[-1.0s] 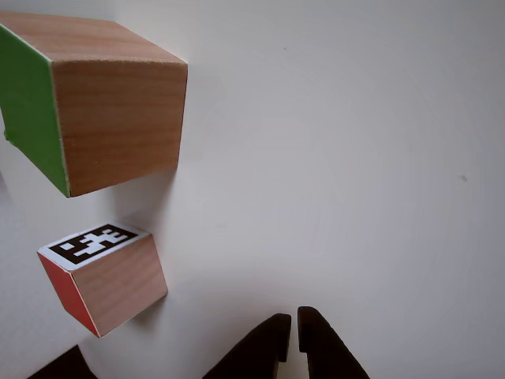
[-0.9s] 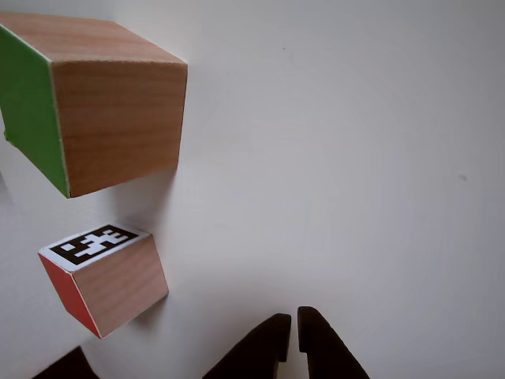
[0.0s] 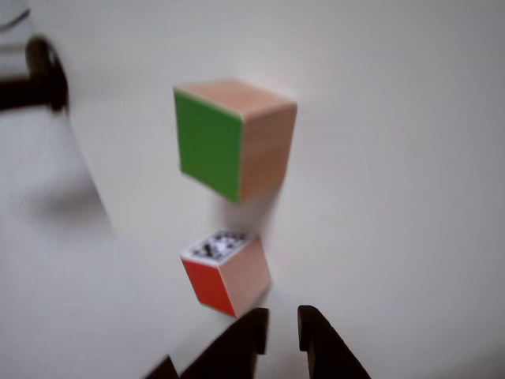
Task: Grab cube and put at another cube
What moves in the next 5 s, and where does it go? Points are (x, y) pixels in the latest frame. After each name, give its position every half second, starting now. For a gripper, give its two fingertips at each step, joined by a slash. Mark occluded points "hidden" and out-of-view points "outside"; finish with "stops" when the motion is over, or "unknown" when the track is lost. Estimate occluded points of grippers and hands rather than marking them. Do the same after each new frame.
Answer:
wooden cube with green face: (235, 138) (230, 204) (224, 251) (196, 300) (188, 335) (197, 340) (210, 325) stops
black gripper: (264, 309)/(304, 306) (90, 313)/(305, 302) (88, 313)/(305, 302) (90, 313)/(305, 303) (90, 313)/(305, 303) (117, 310)/(305, 303) (142, 308)/(305, 303) stops

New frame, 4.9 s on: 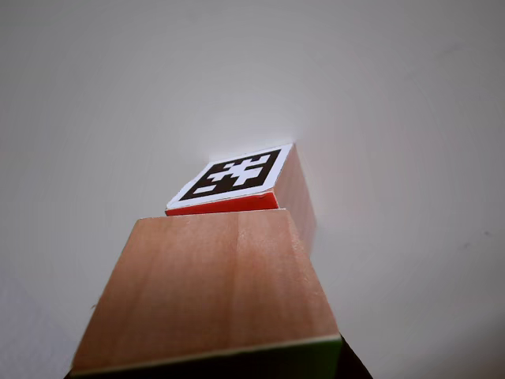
wooden cube with green face: (210, 325) (210, 326) (203, 326) (191, 326) (180, 326) (188, 263) (196, 200) (196, 177) (186, 212) (86, 273) (25, 309)
black gripper: (142, 308)/(305, 303) (142, 308)/(305, 303) (130, 309)/(305, 303) (109, 311)/(305, 303) (88, 313)/(305, 302) (80, 316)/(305, 302) (72, 318)/(305, 302) (95, 316)/(304, 303) (166, 308)/(303, 306) (241, 312)/(304, 307) (286, 315)/(304, 308)

